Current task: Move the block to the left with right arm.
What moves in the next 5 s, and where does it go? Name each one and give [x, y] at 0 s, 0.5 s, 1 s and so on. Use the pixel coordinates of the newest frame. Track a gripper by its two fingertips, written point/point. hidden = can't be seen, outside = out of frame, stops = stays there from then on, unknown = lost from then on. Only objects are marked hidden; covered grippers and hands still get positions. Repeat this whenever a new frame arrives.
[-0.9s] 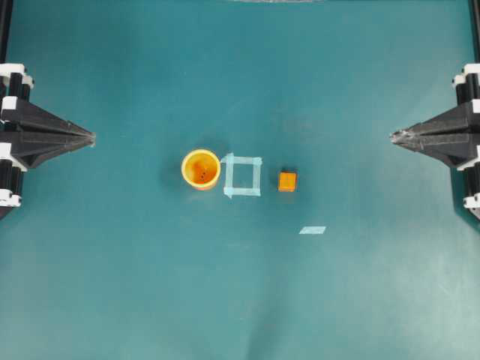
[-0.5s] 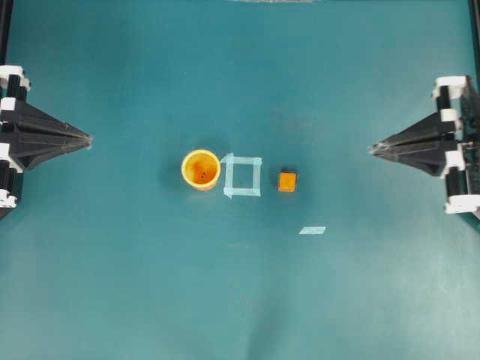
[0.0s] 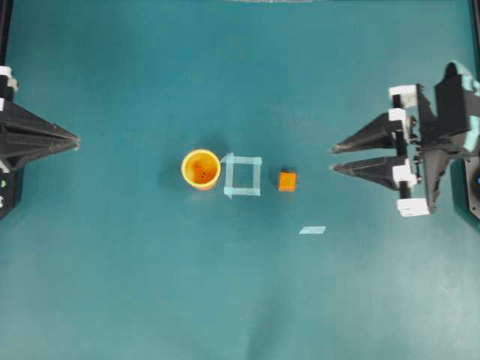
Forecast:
orange block: [287, 182] [287, 182] [287, 182] [287, 182] [287, 182] [286, 181] [284, 181] [277, 181] hidden [128, 137] [111, 136]
left gripper: [79, 140]/[79, 146] [60, 141]/[60, 146] [57, 141]/[57, 146] [55, 141]/[55, 146] [53, 141]/[53, 146] [53, 141]/[53, 146] [53, 141]/[53, 146] [53, 141]/[53, 146] [53, 141]/[53, 146] [51, 141]/[51, 146] [43, 141]/[43, 146]
right gripper: [331, 149]/[331, 168] [295, 154]/[297, 182] [290, 157]/[290, 186] [285, 159]/[283, 189] [281, 161]/[277, 193] [282, 166]/[279, 191] [284, 171]/[280, 190] [279, 171]/[274, 190] [242, 158]/[239, 178] [165, 136]/[163, 157] [114, 125]/[112, 147]

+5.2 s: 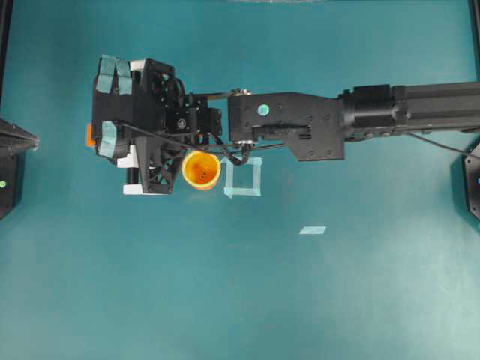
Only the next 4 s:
orange block: [97, 136] [89, 141] [81, 147] [76, 150] stops
right gripper: [100, 124]/[98, 147] [93, 130]/[90, 153] [86, 136]/[81, 159] [82, 140]/[77, 162] stops

